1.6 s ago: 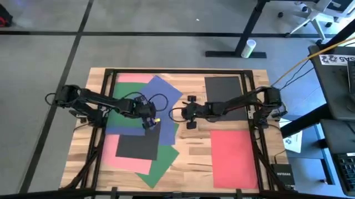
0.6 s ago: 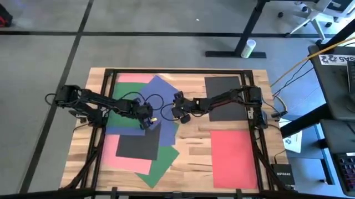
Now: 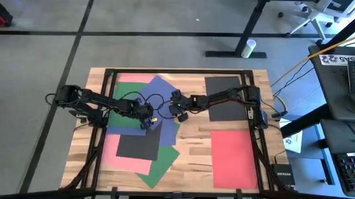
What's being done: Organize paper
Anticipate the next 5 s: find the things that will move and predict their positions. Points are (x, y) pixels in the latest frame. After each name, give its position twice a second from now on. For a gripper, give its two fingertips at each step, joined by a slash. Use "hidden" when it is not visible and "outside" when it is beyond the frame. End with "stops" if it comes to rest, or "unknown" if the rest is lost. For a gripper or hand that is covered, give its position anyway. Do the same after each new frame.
blue paper sheet: (155, 101) (156, 101) (157, 102) (157, 102) (157, 102) (157, 102) (157, 102) (157, 102) (160, 100) (163, 100) (166, 101)
left gripper: (149, 128)/(151, 127) (151, 128)/(153, 127) (153, 128)/(155, 127) (146, 134)/(148, 133) (140, 139)/(142, 138) (138, 140)/(140, 139) (135, 141)/(137, 140) stops
right gripper: (178, 115)/(172, 104) (177, 112)/(173, 105) (176, 109)/(174, 106) (177, 109)/(175, 106) (178, 108)/(176, 106) (181, 106)/(179, 103) (184, 104)/(182, 101) (182, 102)/(181, 100) (184, 102)/(182, 100) (182, 107)/(181, 105) (179, 114)/(178, 111)

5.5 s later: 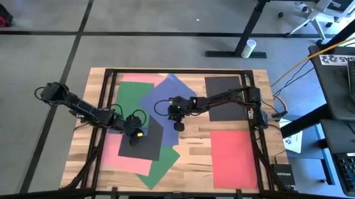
blue paper sheet: (168, 101) (175, 102) (177, 102) (177, 102) (179, 104) (181, 107) (183, 110) (193, 116) stops
blue paper sheet: (158, 122) (163, 122) (165, 123) (165, 123) (166, 124) (167, 125) (168, 125) stops
blue paper sheet: (131, 112) (135, 111) (135, 110) (135, 110) (137, 110) (139, 109) (141, 109) (141, 111) stops
green paper sheet: (133, 104) (138, 103) (138, 102) (138, 102) (140, 102) (143, 102) (145, 102) (145, 103) stops
pink paper sheet: (138, 93) (145, 93) (146, 93) (146, 93) (148, 93) (151, 93) (154, 93) stops
left gripper: (135, 142)/(137, 140) (135, 142)/(138, 140) (136, 142)/(138, 140) (140, 136)/(142, 134) (141, 134)/(143, 133) (141, 134)/(143, 133) (141, 134)/(144, 133) (140, 136)/(143, 135) (148, 126)/(150, 125) (155, 121)/(157, 120) (160, 121)/(162, 120)
right gripper: (175, 117)/(174, 115) (181, 118)/(180, 116) (183, 118)/(181, 116) (178, 117)/(177, 115) (180, 120)/(179, 117) (183, 123)/(182, 120) (186, 125)/(185, 123) (196, 130)/(195, 128) (189, 125)/(188, 123) (186, 122)/(185, 119) (187, 121)/(186, 119)

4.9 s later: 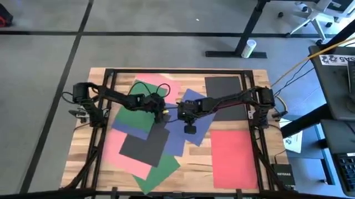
blue paper sheet: (194, 116) (192, 116) (191, 116) (187, 117) (185, 116) (185, 114) (184, 112) (183, 109) (183, 106) (183, 105) (183, 103)
blue paper sheet: (170, 128) (165, 129) (160, 130) (154, 131) (152, 132) (152, 132) (152, 133) (152, 133) (153, 133) stops
blue paper sheet: (141, 112) (136, 114) (132, 117) (128, 118) (126, 118) (126, 118) (126, 118) (126, 118) (126, 118) (129, 119) (130, 119)
green paper sheet: (144, 104) (139, 106) (134, 109) (130, 109) (129, 109) (129, 109) (129, 109) (129, 109) (128, 109) (131, 110) (131, 111)
green paper sheet: (148, 160) (146, 162) (144, 164) (142, 166) stops
black paper sheet: (149, 135) (145, 137) (141, 140) (137, 142) (135, 143) (135, 143) (135, 143) (135, 143) (137, 144) (139, 145) (140, 145)
pink paper sheet: (155, 95) (149, 96) (144, 98) (136, 101) (133, 103) stops
pink paper sheet: (132, 149) (130, 151) (128, 153) (127, 154) stops
left gripper: (161, 121)/(163, 120) (157, 123)/(159, 122) (153, 124)/(155, 123) (145, 125)/(147, 124) (142, 125)/(144, 124) (142, 125)/(144, 124) (142, 125)/(144, 124) (142, 125)/(144, 124) (142, 125)/(145, 124) (147, 125)/(149, 124) (148, 124)/(150, 123)
right gripper: (187, 121)/(186, 119) (190, 123)/(189, 121) (192, 125)/(191, 123) (189, 120)/(189, 115) (189, 113)/(189, 108) (190, 110)/(190, 106) (191, 112)/(191, 108) (191, 113)/(192, 111) (192, 110)/(193, 107) (192, 108)/(193, 105) (189, 112)/(190, 109)

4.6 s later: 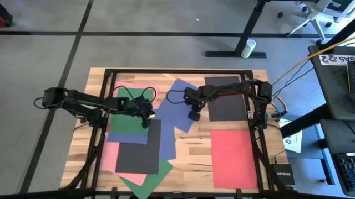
left gripper: (148, 125)/(150, 124) (148, 124)/(150, 123) (148, 123)/(150, 122) (149, 123)/(151, 122) (150, 124)/(153, 123) (151, 125)/(154, 124) (151, 127)/(154, 126) (153, 126)/(156, 125) (155, 124)/(158, 122) (156, 122)/(159, 121) (157, 121)/(160, 120)
right gripper: (192, 108)/(192, 105) (189, 113)/(189, 111) (185, 118)/(185, 116) (188, 121)/(188, 118) (190, 123)/(190, 121) (191, 111)/(192, 108) (195, 100)/(196, 97) (194, 97)/(195, 94) (196, 95)/(197, 93) (201, 94)/(202, 91) (205, 92)/(207, 90)

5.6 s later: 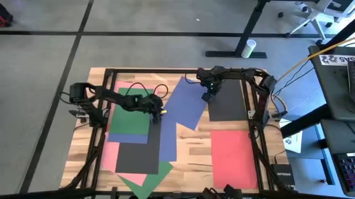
blue paper sheet: (189, 103) (189, 103) (189, 104) (189, 105) (189, 106) (189, 109) (188, 112) (188, 112) (186, 112) (184, 110) (184, 110)
blue paper sheet: (156, 135) (156, 135) (157, 137) (158, 139) (158, 141) (157, 143) (155, 146) stops
left gripper: (158, 121)/(160, 119) (158, 121)/(160, 119) (158, 122)/(160, 121) (158, 124)/(160, 123) (158, 126)/(160, 125) (156, 129)/(158, 127) (153, 133)/(156, 131) (152, 139)/(154, 138) (153, 140)/(155, 139) (156, 137)/(158, 136) (168, 122)/(168, 121)
right gripper: (209, 91)/(210, 89) (201, 90)/(203, 88) (196, 89)/(198, 87) (193, 87)/(194, 85) (189, 85)/(191, 84) (189, 87)/(191, 85) (189, 89)/(191, 88) (189, 89)/(191, 88) (188, 87)/(189, 86) (183, 83)/(185, 81) (179, 80)/(181, 77)

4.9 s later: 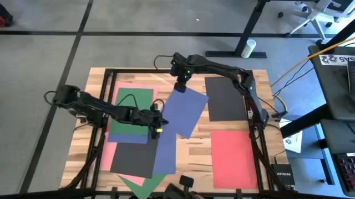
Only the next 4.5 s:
left gripper: (168, 123)/(168, 122) (169, 119)/(169, 117) (164, 119)/(164, 117) (158, 119)/(158, 117) (155, 118)/(155, 116) stops
right gripper: (179, 81)/(181, 78) (178, 76)/(180, 72) (166, 86)/(167, 82) (161, 99)/(162, 96) (180, 104)/(181, 101) (194, 107)/(197, 98) (201, 106)/(205, 94) (201, 101)/(203, 95) (200, 93)/(202, 90) (200, 96)/(201, 92)

